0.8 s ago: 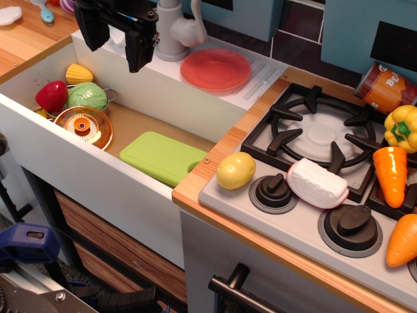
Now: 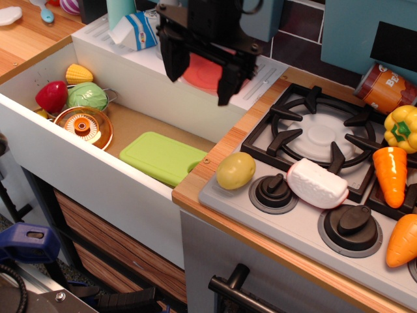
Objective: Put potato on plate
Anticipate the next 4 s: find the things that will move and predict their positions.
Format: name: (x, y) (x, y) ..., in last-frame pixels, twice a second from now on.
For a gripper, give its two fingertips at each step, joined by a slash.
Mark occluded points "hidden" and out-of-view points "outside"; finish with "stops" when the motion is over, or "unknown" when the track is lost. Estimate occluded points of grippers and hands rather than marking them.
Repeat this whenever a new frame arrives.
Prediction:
yellow toy potato: (236, 171) (232, 168) (227, 165) (230, 168) (218, 152) (207, 87) (203, 65) (204, 62) (210, 62)
black robot gripper: (174, 81)/(223, 105) (189, 120)/(239, 141) (205, 159)/(255, 177) (204, 174)/(251, 188) (197, 159)/(235, 173) (192, 93)/(222, 109) (192, 70)/(216, 86) (189, 56)/(213, 77) (188, 53)/(212, 76)

